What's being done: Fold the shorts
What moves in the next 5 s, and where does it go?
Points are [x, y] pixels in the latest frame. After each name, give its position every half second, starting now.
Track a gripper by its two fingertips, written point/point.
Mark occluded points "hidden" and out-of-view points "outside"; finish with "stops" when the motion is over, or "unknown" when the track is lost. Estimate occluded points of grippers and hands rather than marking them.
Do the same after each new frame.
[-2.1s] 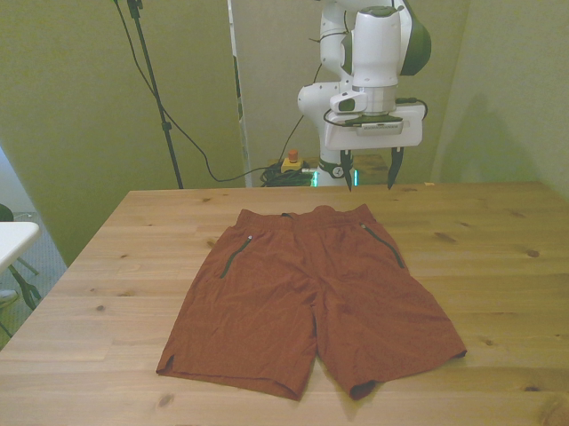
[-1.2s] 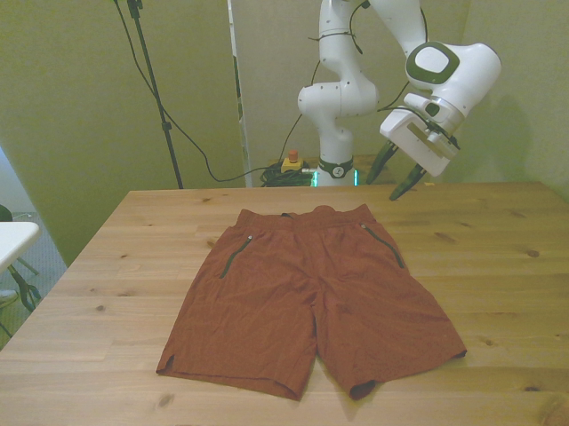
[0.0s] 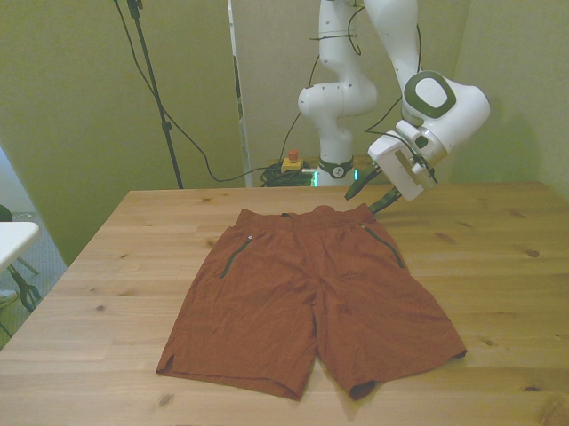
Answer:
rust-brown shorts: [309, 306] [309, 306] [309, 306] [309, 306] [313, 302] [317, 299] [319, 294] [313, 289] [304, 288] [298, 287] [293, 288]
gripper: [350, 197]/[366, 213] [353, 204]/[370, 219] [358, 212]/[369, 220] [367, 218]/[372, 221] [381, 212]/[381, 212] [380, 197]/[380, 197] [345, 178]/[345, 178] [308, 178]/[308, 178] [281, 196]/[281, 196] [275, 178]/[275, 178] [265, 197]/[265, 197]

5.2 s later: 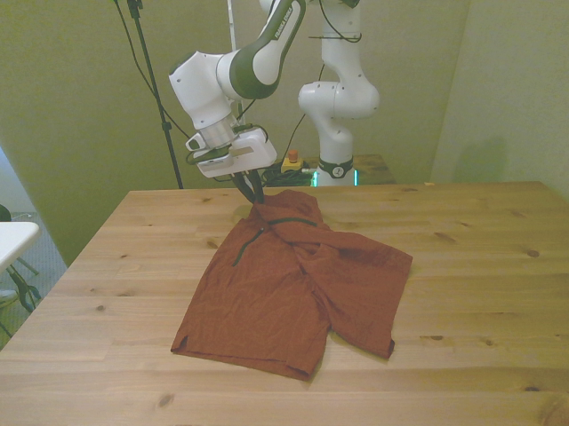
gripper: [257, 201]/[258, 201] [255, 181]/[273, 182] [310, 210]/[339, 217] [346, 225]/[364, 239] [356, 234]/[372, 247] [367, 234]/[383, 246] [340, 243]/[361, 255] [339, 253]/[362, 265] [346, 260]/[360, 266] [351, 265]/[356, 267] [353, 265]/[353, 265]

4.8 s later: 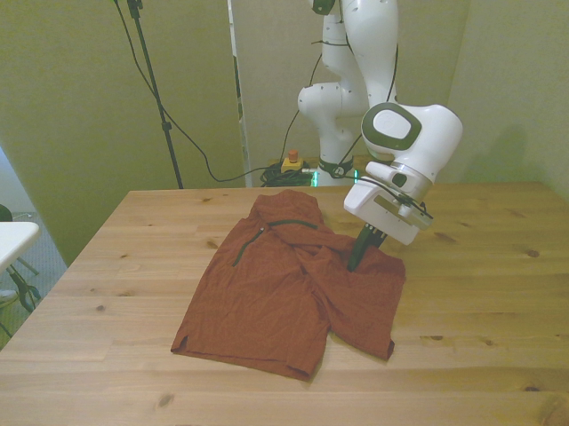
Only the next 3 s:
rust-brown shorts: [289, 289] [286, 287] [276, 292] [272, 295] [270, 297] stops
gripper: [353, 267]/[354, 268] [334, 249]/[334, 249] [286, 240]/[286, 240] [259, 263]/[259, 263] [259, 271]/[259, 271] [233, 267]/[247, 264] [223, 247]/[255, 243]

